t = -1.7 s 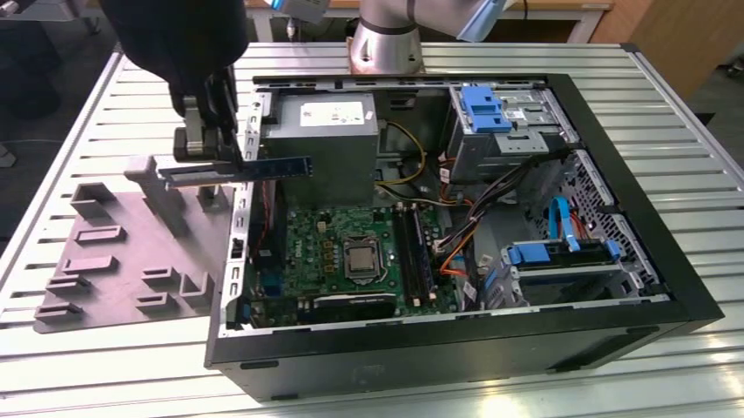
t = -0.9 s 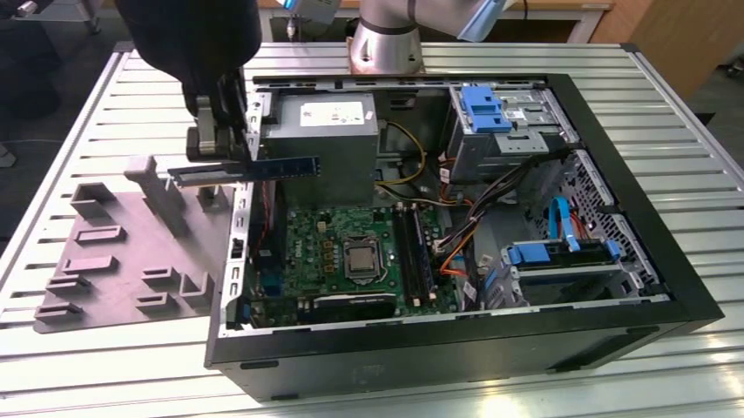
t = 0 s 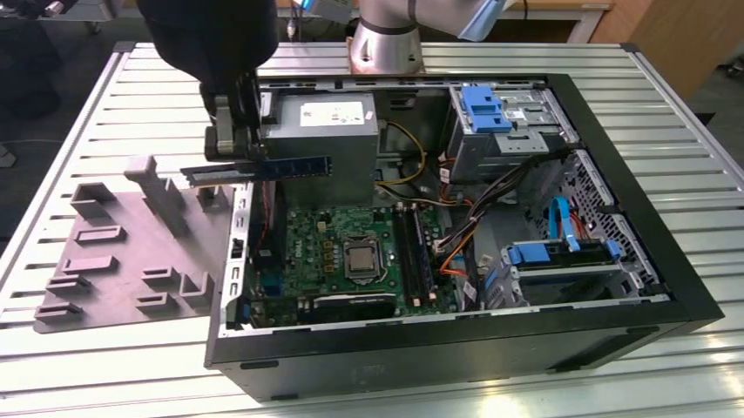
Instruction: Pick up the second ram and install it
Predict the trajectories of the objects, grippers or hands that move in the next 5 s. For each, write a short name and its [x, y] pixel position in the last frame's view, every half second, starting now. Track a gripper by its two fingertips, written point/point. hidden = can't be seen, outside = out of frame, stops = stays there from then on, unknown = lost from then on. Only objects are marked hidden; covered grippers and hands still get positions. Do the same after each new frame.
blue RAM stick: [257, 171] [264, 170] [271, 170] [277, 170] [284, 170] [291, 170] [297, 170] [301, 170] [306, 169] [310, 168] [314, 168]
gripper: [251, 172]/[251, 174] [258, 172]/[258, 174] [265, 172]/[265, 173] [272, 171]/[272, 173] [279, 171]/[279, 173] [286, 171]/[286, 172] [292, 170]/[292, 172] [297, 170]/[297, 172] [301, 170]/[301, 171] [306, 170]/[306, 171] [310, 170]/[310, 171]

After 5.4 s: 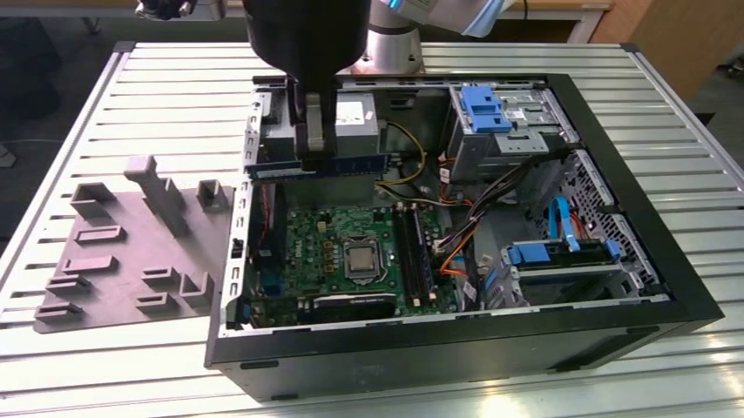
blue RAM stick: [317, 168] [323, 167] [327, 167] [330, 167] [334, 167] [340, 168] [346, 168] [353, 169] [359, 169] [364, 171] [367, 174]
gripper: [313, 169]/[314, 171] [319, 169]/[319, 171] [322, 169]/[322, 171] [323, 169]/[323, 170] [328, 169]/[328, 170] [335, 168]/[335, 170] [343, 168]/[344, 169] [351, 168]/[351, 169] [357, 169]/[357, 170] [360, 171]/[361, 173] [365, 174]/[365, 176]

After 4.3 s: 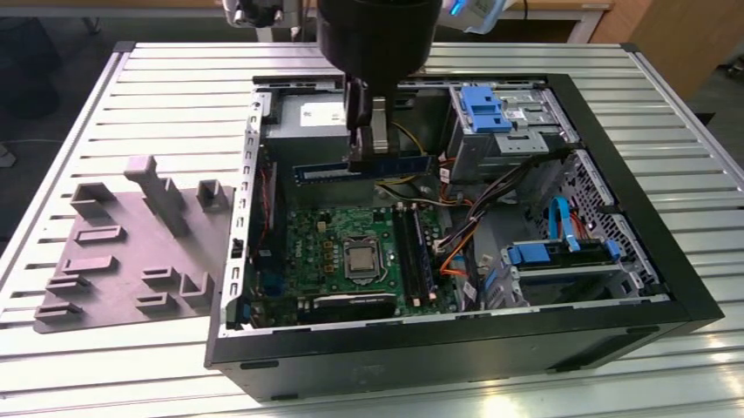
blue RAM stick: [363, 170] [366, 173] [369, 176] [373, 179] [376, 182] [378, 184] [380, 186] [383, 188] stops
gripper: [359, 170]/[359, 172] [363, 173]/[363, 175] [367, 176]/[367, 178] [369, 179]/[369, 181] [373, 182]/[373, 184] [376, 186]/[376, 187] [379, 189]/[379, 190] [382, 190]/[382, 192] stops

